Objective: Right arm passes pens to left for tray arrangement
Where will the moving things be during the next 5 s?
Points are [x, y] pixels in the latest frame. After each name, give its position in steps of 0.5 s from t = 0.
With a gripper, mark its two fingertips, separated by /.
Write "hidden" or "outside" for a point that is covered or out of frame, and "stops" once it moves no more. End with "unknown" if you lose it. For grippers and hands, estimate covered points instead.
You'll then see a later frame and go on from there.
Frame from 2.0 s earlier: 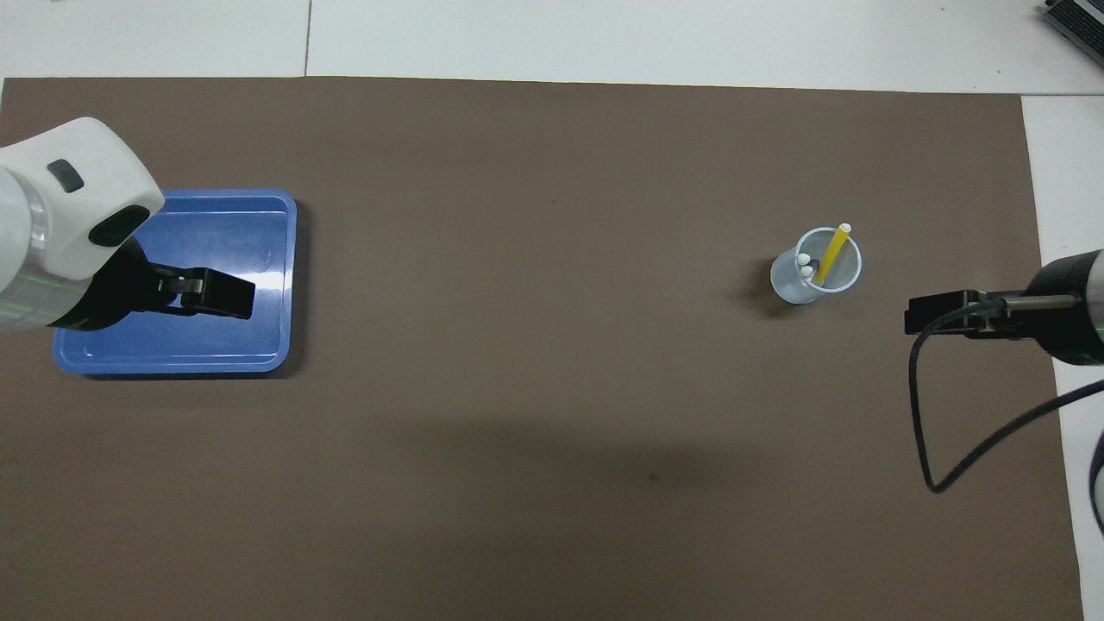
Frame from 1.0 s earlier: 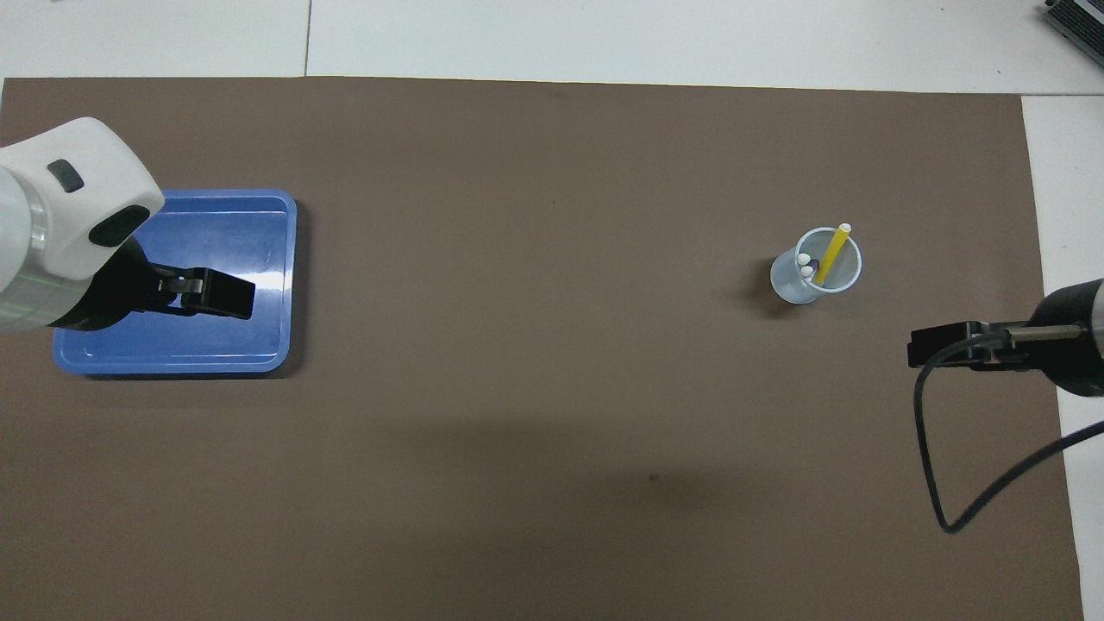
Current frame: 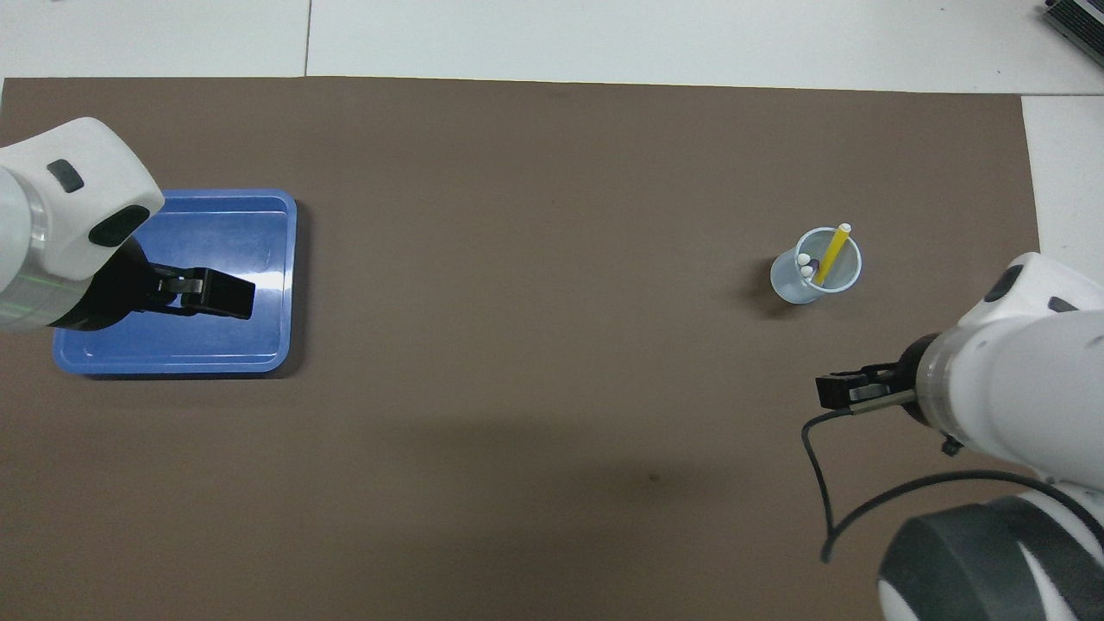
robot's right gripper: [933, 367]/[839, 383] [885, 312]/[800, 328] [860, 283]/[783, 303] [832, 269]/[785, 291] [823, 265]/[790, 285] [834, 265]/[806, 283] [820, 275]/[794, 291] [817, 275]/[797, 287] [819, 276]/[799, 286] [813, 276]/[794, 286] [814, 270]/[792, 280]

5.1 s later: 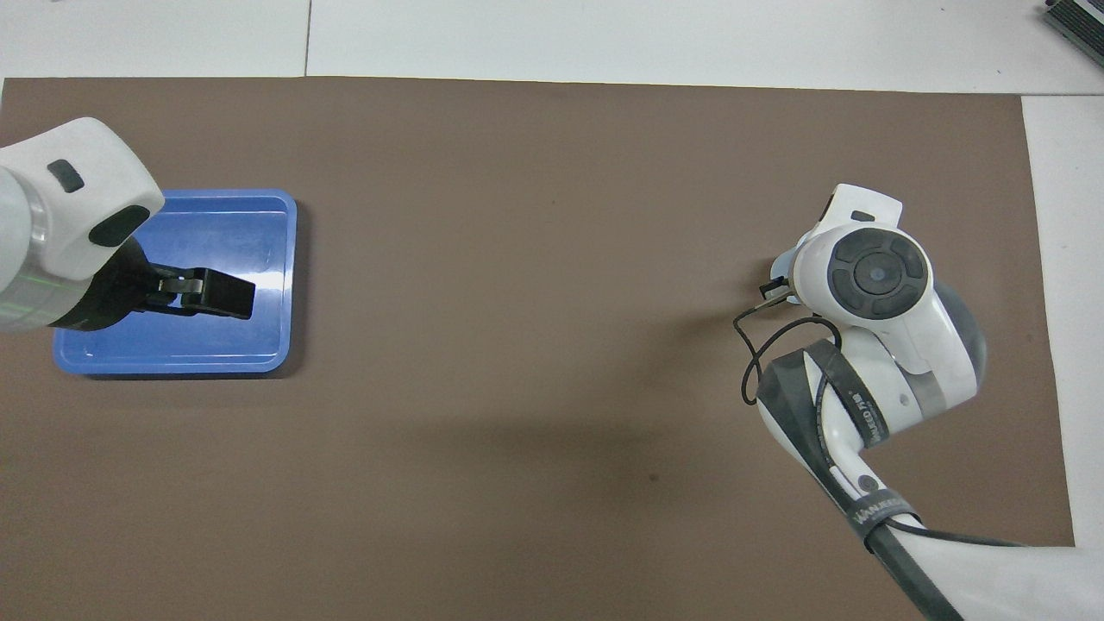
robot's right gripper: [817, 269]/[794, 278] [829, 259]/[794, 272] [825, 256]/[796, 268] [818, 256]/[789, 267] [816, 257]/[792, 266] [820, 252]/[797, 260] [818, 253]/[795, 262] [816, 256]/[798, 263] [816, 254]/[802, 260] [820, 256]/[807, 262] [842, 252]/[829, 259]

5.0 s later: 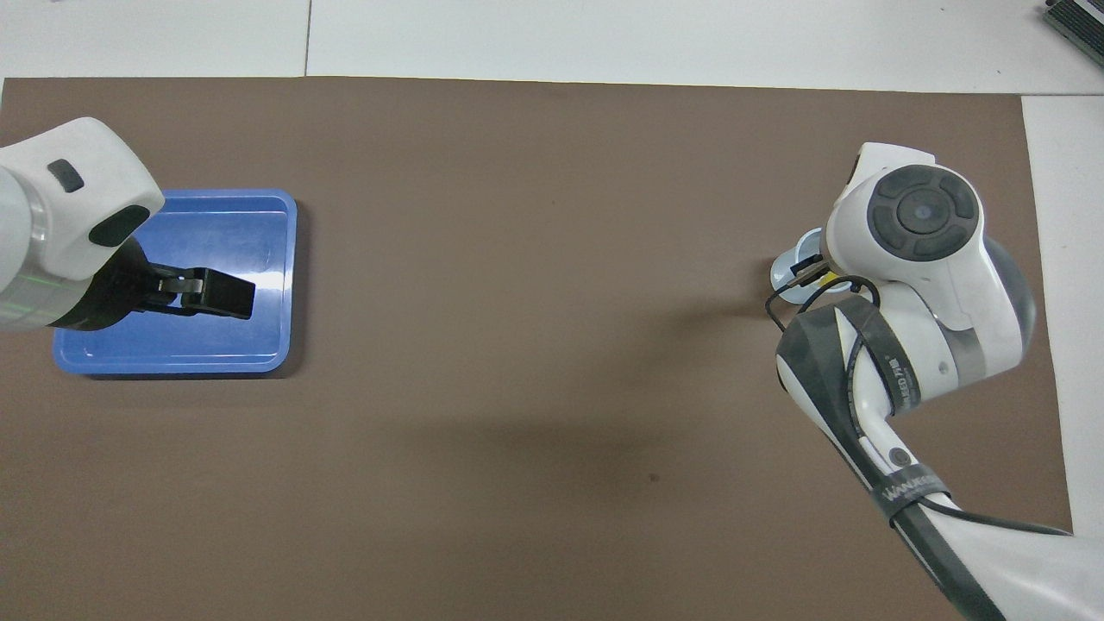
purple pen: hidden hidden [818, 260] [799, 260] [739, 265] [661, 272] [579, 271] [513, 257] [469, 248] [449, 252] [443, 261]
robot's left gripper: [242, 306]/[144, 300] [242, 306]/[144, 300] [242, 306]/[144, 300] [242, 306]/[144, 300] [140, 287]/[40, 296] [1, 271]/outside [20, 243]/outside [187, 219]/[151, 295] [231, 168]/[244, 259] [311, 167]/[339, 248] [409, 219]/[431, 292]
robot's right gripper: [843, 251]/[830, 259] [865, 247]/[850, 255] [862, 239]/[847, 247] [826, 248]/[811, 252] [769, 258]/[754, 255] [685, 267]/[673, 257] [606, 272]/[596, 257] [531, 261]/[526, 242] [491, 253]/[488, 234] [480, 263]/[478, 244] [477, 268]/[474, 250]

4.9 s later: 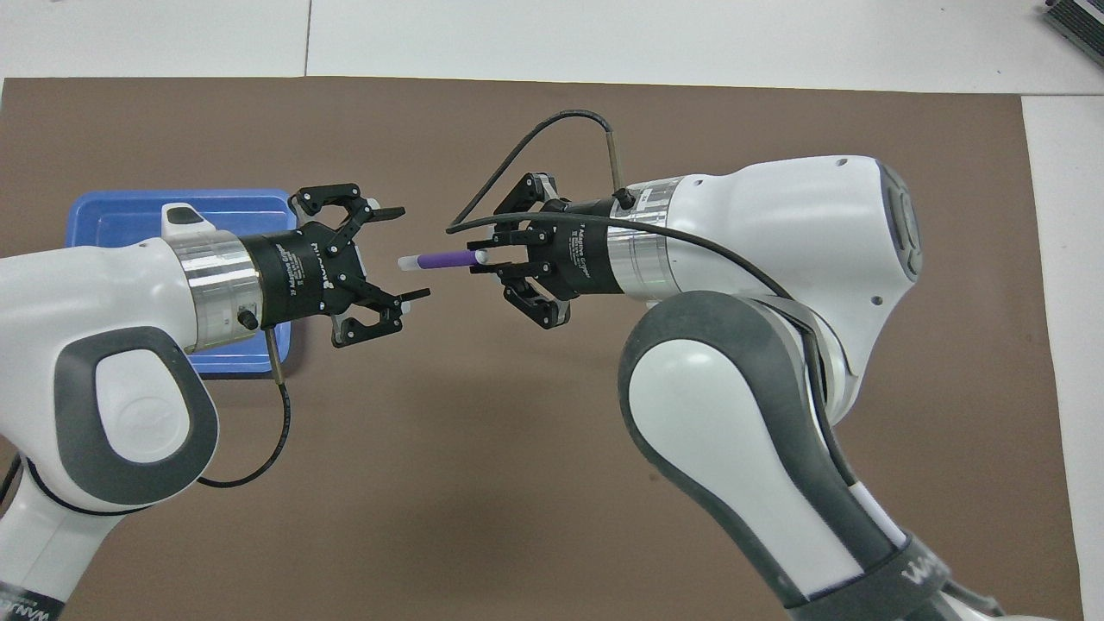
purple pen: [443, 260] [443, 262] [443, 262] [443, 269] [444, 272] [425, 269] [386, 275] [348, 300] [265, 322] [192, 324] [177, 299]
robot's left gripper: [401, 214]/[424, 287] [420, 235]/[440, 307] [422, 236]/[443, 303] [449, 248]/[464, 297] [454, 261]/[459, 276] [439, 254]/[444, 269] [399, 258]/[402, 273] [358, 284]/[354, 297] [283, 307]/[275, 316] [191, 313]/[179, 316] [187, 290]/[174, 290]
robot's right gripper: [477, 267]/[474, 249] [477, 269]/[474, 250] [477, 269]/[474, 251] [477, 271]/[475, 253] [476, 274]/[474, 256] [486, 298]/[476, 238] [513, 328]/[489, 243] [567, 337]/[521, 272] [753, 309]/[684, 286] [870, 269]/[800, 283] [831, 269]/[784, 294]

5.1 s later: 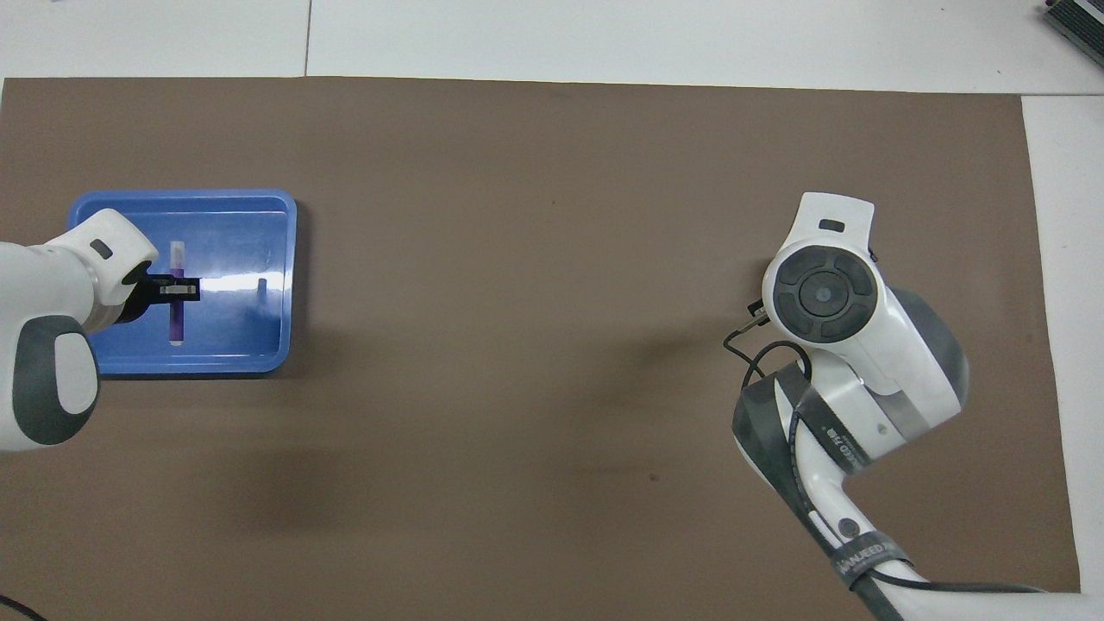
purple pen: [178, 293] [174, 284] [141, 278] [131, 286] [128, 295] [122, 298] stops
robot's left gripper: [190, 287]/[177, 287] [188, 278]/[177, 277] [152, 270]/[140, 269] [141, 288]/[129, 288] [147, 291]/[127, 290] [163, 293]/[102, 292] [163, 288]/[101, 286] [136, 259]/[69, 256] [112, 244]/[38, 238] [107, 260]/[34, 261] [121, 270]/[57, 292]
robot's right gripper: [828, 269]/[783, 295] [819, 266]/[784, 293] [817, 267]/[789, 290] [827, 264]/[803, 284] [827, 265]/[805, 283] [824, 263]/[803, 281] [821, 264]/[801, 281] [820, 264]/[804, 278] [816, 266]/[807, 274] [819, 265]/[809, 273] [850, 251]/[839, 260]

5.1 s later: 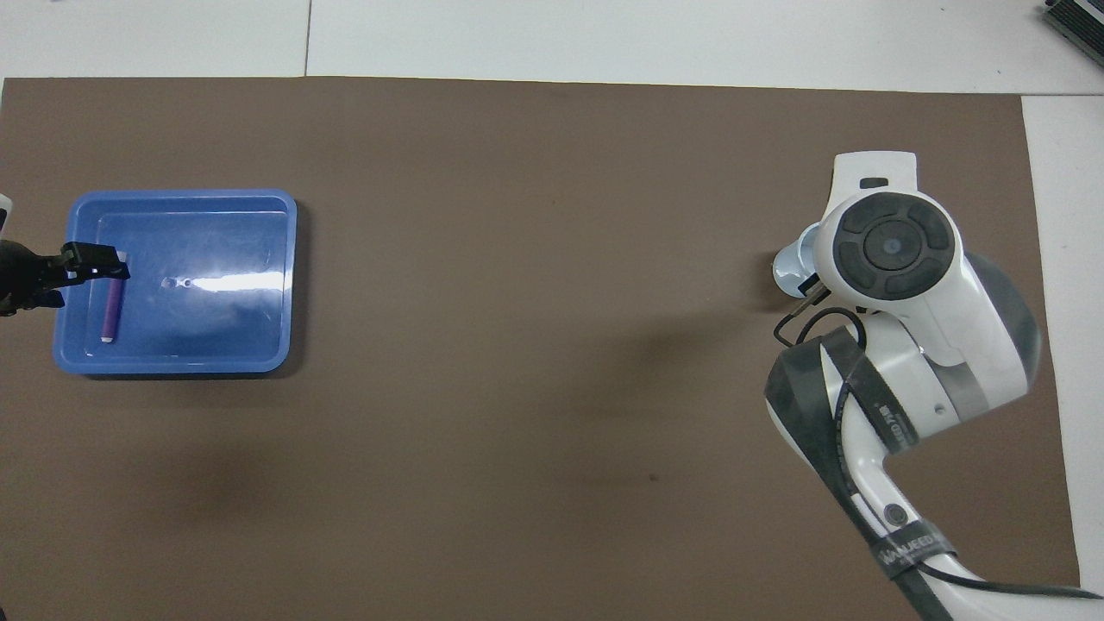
green pen: hidden hidden hidden [683, 314] [567, 279] [472, 267] [427, 260] [391, 250] [380, 254] stops
robot's left gripper: [120, 270]/[57, 296] [117, 270]/[58, 310] [140, 265]/[89, 313] [157, 259]/[118, 316] [215, 228]/[204, 302] [239, 208]/[240, 283] [257, 193]/[263, 269] [282, 195]/[287, 268] [314, 186]/[320, 261] [355, 192]/[358, 270] [374, 222]/[374, 297]
robot's right gripper: [853, 252]/[842, 261] [851, 271]/[839, 281] [834, 293]/[820, 303] [745, 308]/[731, 312] [609, 284]/[596, 277] [480, 278]/[469, 266] [454, 253]/[445, 241] [418, 261]/[408, 249] [410, 267]/[399, 256] stops

